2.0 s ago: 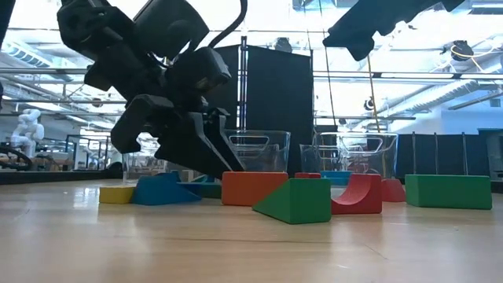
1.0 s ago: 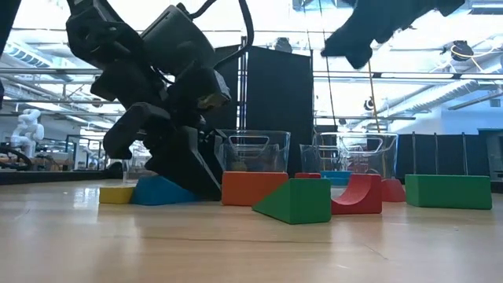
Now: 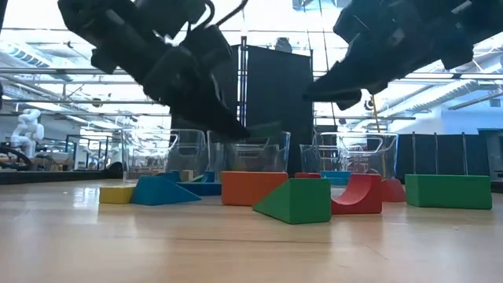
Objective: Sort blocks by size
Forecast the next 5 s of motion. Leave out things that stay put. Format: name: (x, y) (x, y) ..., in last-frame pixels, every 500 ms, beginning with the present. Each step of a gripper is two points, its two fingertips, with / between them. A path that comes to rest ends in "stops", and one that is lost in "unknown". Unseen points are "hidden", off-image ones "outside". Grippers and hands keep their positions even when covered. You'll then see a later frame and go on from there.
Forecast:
green flat rectangular block: (256, 131) (259, 111) (266, 98) (270, 91) (275, 87) (283, 83) (299, 85) (337, 112) (341, 140) (337, 159) (337, 170)
robot's left gripper: (248, 135)/(247, 134) (255, 115)/(254, 112) (262, 102)/(262, 99) (267, 93)/(267, 90) (267, 93)/(268, 89) (260, 95)/(262, 90) (234, 94)/(235, 89) (222, 111)/(223, 108) (222, 112)/(222, 110) (220, 114)/(221, 112) (219, 115)/(220, 113)
robot's right gripper: (307, 90)/(302, 96) (293, 79)/(288, 87) (291, 79)/(285, 93) (286, 81)/(283, 91) (285, 83)/(284, 87) (288, 78)/(286, 83) (312, 71)/(312, 75) (347, 109)/(349, 109) (337, 136)/(339, 136) (334, 150)/(337, 150) (331, 150)/(336, 150)

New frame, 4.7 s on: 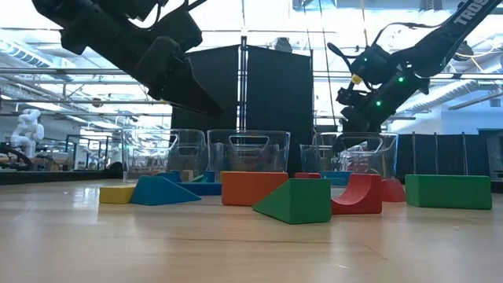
green flat rectangular block: (337, 164) (338, 175) (338, 182) stops
dark blue rectangular block: (198, 189) (198, 189) (198, 189) (198, 189) (198, 189) (199, 190) (202, 190) (204, 191) (222, 171) (251, 138) (280, 106)
blue triangular block: (160, 183) (160, 183) (160, 183) (160, 183) (160, 183) (160, 183) hidden (112, 171) stops
robot's left gripper: (220, 114)/(221, 112) (219, 116)/(219, 113) (221, 114)/(215, 110) (237, 150)/(237, 151) (211, 176)/(213, 178) (207, 179)/(202, 179) (208, 178)/(200, 184) (207, 195)/(201, 200) (217, 187)/(215, 189) (256, 149)/(256, 147) (282, 118)/(283, 110)
robot's right gripper: (332, 151)/(336, 151) (328, 141)/(335, 142) (328, 98)/(332, 104) (337, 89)/(337, 100) (339, 88)/(339, 98) (340, 85)/(339, 95) (338, 83)/(338, 93) (339, 81)/(338, 92) (339, 92)/(335, 104) (332, 99)/(319, 103) (320, 115)/(306, 102)

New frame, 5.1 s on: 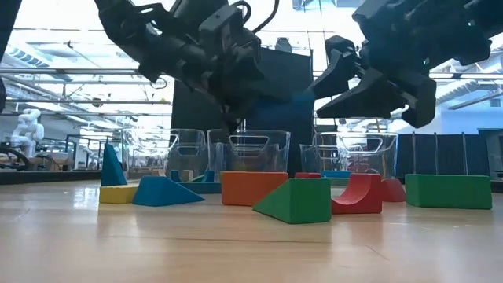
dark blue rectangular block: (286, 99) (286, 96) (285, 97) (292, 83) (299, 69) (323, 82) (333, 124) (338, 142) (338, 160) (335, 171) (335, 171)
robot's left gripper: (286, 110)/(287, 100) (287, 107)/(288, 96) (287, 107)/(288, 91) (286, 95)/(285, 79) (281, 76)/(276, 53) (263, 101)/(262, 81) (253, 102)/(254, 92) (241, 119)/(244, 113) (239, 121)/(242, 115) (212, 146)/(213, 142) (208, 140)/(205, 141)
robot's right gripper: (317, 114)/(303, 99) (306, 104)/(299, 95) (302, 102)/(300, 98) (305, 96)/(303, 93) (315, 72)/(313, 71) (333, 82)/(333, 81) (340, 121)/(341, 122) (339, 151)/(341, 152) (333, 150)/(335, 152) (325, 126)/(329, 129) (325, 75)/(325, 81)

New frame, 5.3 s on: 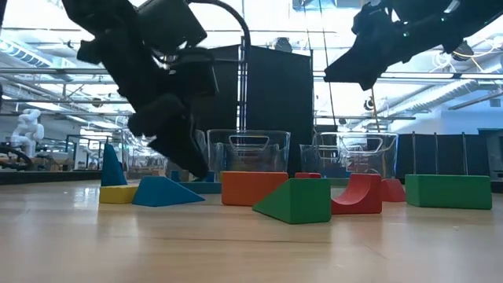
teal rectangular block: (200, 188) (198, 187) (196, 186) (196, 189) (207, 174) (245, 138) (261, 119) (268, 109) (269, 107) (269, 105) (273, 100)
robot's left gripper: (207, 171)/(206, 177) (203, 181)/(202, 185) (197, 192)/(195, 199) (196, 195)/(193, 200) (212, 177)/(212, 179) (257, 140)/(258, 136) (276, 114)/(276, 107) (278, 109)/(278, 101) (278, 109)/(279, 101) (279, 105)/(280, 95) (282, 104)/(285, 85)
robot's right gripper: (324, 72)/(324, 78) (325, 71)/(324, 77) (325, 71)/(324, 77) (325, 67)/(324, 73) (327, 72)/(322, 77) (317, 101)/(310, 99) (304, 110)/(294, 101) (291, 114)/(282, 103) (286, 108)/(281, 101) stops

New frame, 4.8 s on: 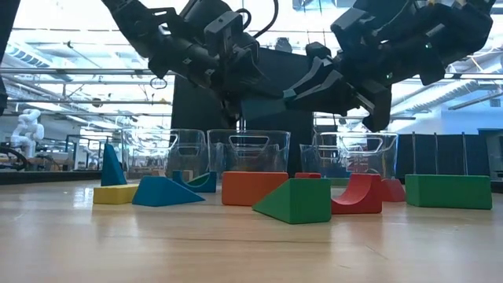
teal rectangular block: (269, 105) (278, 93) (320, 88) (338, 117) (340, 148) (337, 157) (335, 162) (333, 166) stops
robot's left gripper: (279, 105)/(280, 94) (276, 95)/(277, 69) (253, 80)/(257, 64) (235, 107)/(241, 98) (225, 114)/(230, 108) (223, 111)/(228, 106) (221, 126)/(225, 123) (226, 162)/(226, 167) (256, 142)/(248, 145) (235, 168)/(233, 167) (153, 171)/(169, 157)
robot's right gripper: (285, 106)/(282, 101) (293, 95)/(291, 92) (332, 85)/(332, 85) (339, 119)/(341, 120) (336, 146)/(338, 146) (338, 158)/(340, 158) (333, 154)/(339, 155) (328, 120)/(334, 123) (331, 89)/(333, 96) (343, 82)/(342, 91) (341, 85)/(342, 92)

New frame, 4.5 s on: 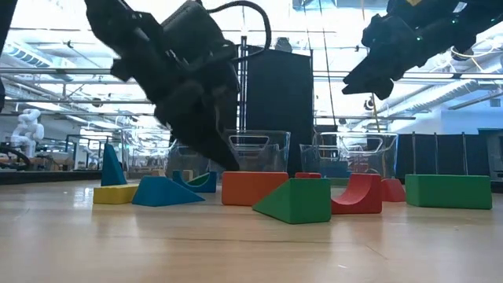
yellow rectangular block: (117, 194) (117, 194) (118, 194) (118, 194) (119, 194) (116, 193) (108, 191) (114, 177) (156, 151) (216, 121) (244, 108)
robot's left gripper: (235, 168)/(233, 167) (153, 171)/(169, 157) (123, 180)/(151, 164) (104, 204)/(132, 193) (116, 198)/(146, 185) (94, 196)/(119, 195) (86, 194)/(98, 196) (98, 185)/(104, 186) (162, 152)/(166, 147) (215, 130)/(218, 120) (239, 117)/(240, 104)
robot's right gripper: (343, 82)/(342, 91) (341, 85)/(342, 92) (342, 88)/(343, 93) (346, 91)/(346, 97) (346, 90)/(346, 96) (347, 91)/(347, 97) (348, 91)/(347, 97) (348, 89)/(347, 96) (325, 81)/(319, 86) (313, 84)/(299, 78) (299, 99)/(285, 88)

